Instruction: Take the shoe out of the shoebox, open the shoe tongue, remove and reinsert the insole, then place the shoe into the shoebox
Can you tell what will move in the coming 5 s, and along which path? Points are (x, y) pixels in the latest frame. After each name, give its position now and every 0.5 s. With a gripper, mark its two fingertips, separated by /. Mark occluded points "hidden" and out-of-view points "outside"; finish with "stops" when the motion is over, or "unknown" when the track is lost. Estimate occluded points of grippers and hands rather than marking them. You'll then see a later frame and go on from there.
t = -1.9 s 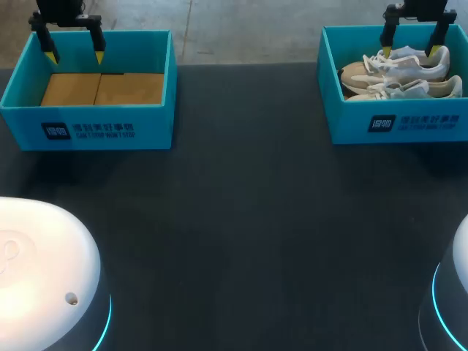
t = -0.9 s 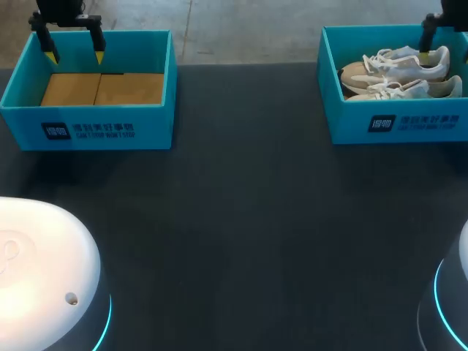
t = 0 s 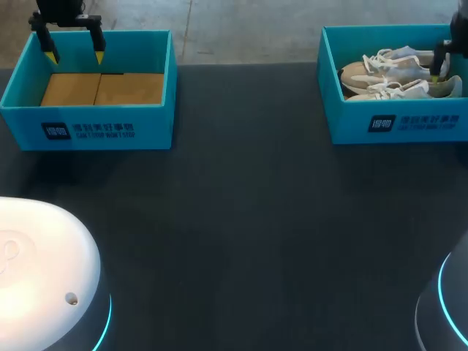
white and beige sneaker: (404, 100) (404, 100) (404, 100) (403, 100) (404, 93) (406, 80) (406, 55) (402, 40) (401, 38) (395, 42) (365, 63)
robot's right gripper: (436, 83)/outside (438, 93)/outside (434, 102)/outside (443, 105)/(460, 103) (452, 101)/(459, 100) (462, 80)/outside outside (467, 30)/outside (467, 29)/outside (466, 31)/outside (445, 44)/(454, 43)

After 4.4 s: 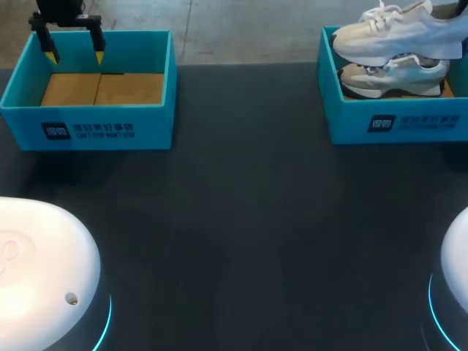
white and beige sneaker: (401, 38) (371, 59) (342, 79) (312, 100) (284, 142) (260, 176) (251, 184) (248, 197) (255, 208) stops
robot's right gripper: (467, 29)/outside (450, 40)/(459, 39) (422, 59)/(431, 58) (383, 93)/(392, 92) (354, 131)/(363, 130) (336, 166)/(346, 165) (325, 172)/(334, 171) (317, 185)/(325, 184) (322, 198)/(330, 198) (320, 207)/(329, 207) (303, 199)/(338, 197)

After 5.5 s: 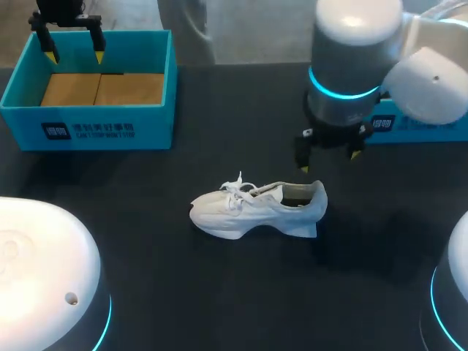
robot's right gripper: (307, 168)/(347, 156) (324, 163)/(353, 139) (333, 166)/(351, 139) (334, 167)/(352, 140) (347, 163)/(353, 133) (383, 169)/(380, 137) (391, 180)/(384, 147) (392, 181)/(384, 147) (393, 200)/(385, 166) (387, 212)/(380, 178) (388, 214)/(382, 180)

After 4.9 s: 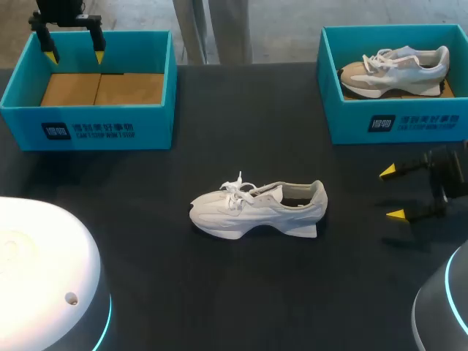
robot's right gripper: (388, 214)/(382, 180) (388, 215)/(382, 180) (388, 214)/(382, 180) (366, 218)/(360, 183) (339, 220)/(334, 187) (322, 223)/(317, 191) (309, 226)/(305, 195) (301, 231)/(297, 200) stops

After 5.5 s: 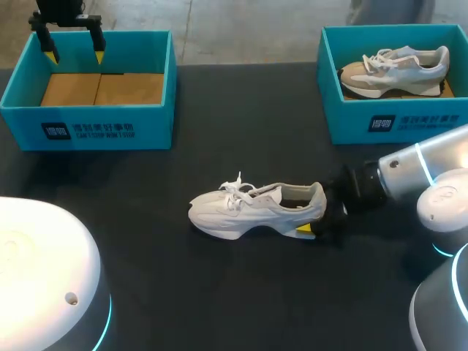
robot's left gripper: (60, 61)/(98, 60) (70, 59)/(108, 54) (97, 74)/(137, 70) (132, 86)/(171, 83) (179, 107)/(217, 108) (211, 134)/(248, 141) (227, 144)/(263, 154) (227, 147)/(264, 156) (243, 163)/(280, 174) (258, 173)/(293, 186) (258, 182)/(292, 196)

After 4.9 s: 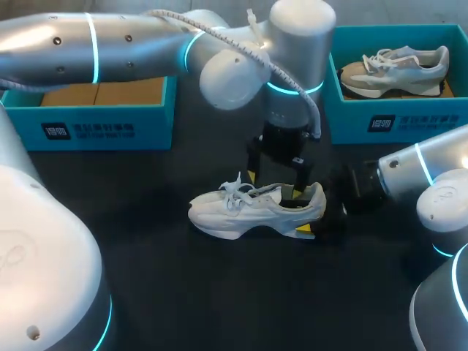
robot's left gripper: (257, 180)/(292, 194) (252, 189)/(286, 203) (241, 187)/(278, 198) (234, 183)/(272, 190) (233, 184)/(266, 189) (250, 186)/(254, 186) (231, 180)/(233, 180) (207, 184)/(209, 184) (196, 200)/(201, 199) (187, 208)/(212, 206) (194, 192)/(233, 193)

